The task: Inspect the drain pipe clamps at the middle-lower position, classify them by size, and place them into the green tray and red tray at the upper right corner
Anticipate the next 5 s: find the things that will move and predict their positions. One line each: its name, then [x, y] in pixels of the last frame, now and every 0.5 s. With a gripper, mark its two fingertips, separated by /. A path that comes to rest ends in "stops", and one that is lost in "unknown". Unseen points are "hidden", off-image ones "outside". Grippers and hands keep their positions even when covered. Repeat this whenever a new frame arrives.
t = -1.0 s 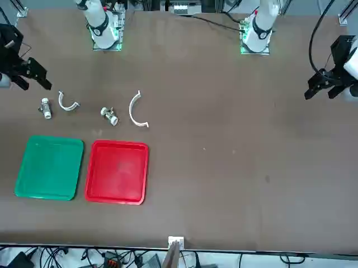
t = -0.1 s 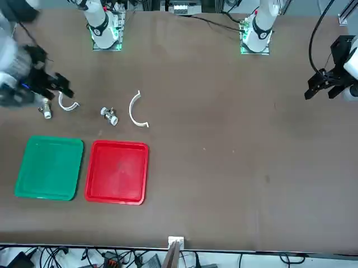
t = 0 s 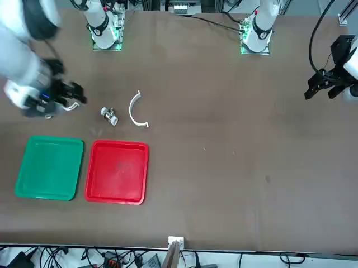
large white curved pipe clamp: [138, 109] [138, 109] [138, 109] [138, 109] [138, 115] [122, 133] [115, 153] [113, 172] stops
left gripper: [86, 102]/[67, 106] [124, 105]/[114, 105] [133, 108]/[127, 107] [133, 110]/[128, 109] [133, 115]/[129, 114] [117, 129]/[113, 130] [110, 149]/[107, 152] [107, 171]/[106, 175] [89, 160]/[86, 164] [73, 132]/[68, 130] [72, 109]/[66, 106]

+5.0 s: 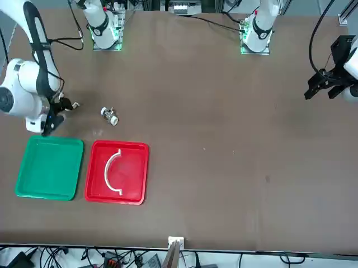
small white curved pipe clamp: [68, 102] [68, 102] [68, 101] [68, 101] [60, 109] [48, 139] [49, 159] [54, 174] stops
left gripper: [72, 109]/[66, 106] [69, 103]/[61, 103] [66, 102]/[59, 104] [64, 102]/[59, 104] [55, 111]/[50, 113] [43, 141]/[39, 144] [44, 158]/[41, 161] [49, 169]/[46, 171] [35, 164]/[32, 167] [26, 141]/[24, 144] [36, 116]/[16, 119]

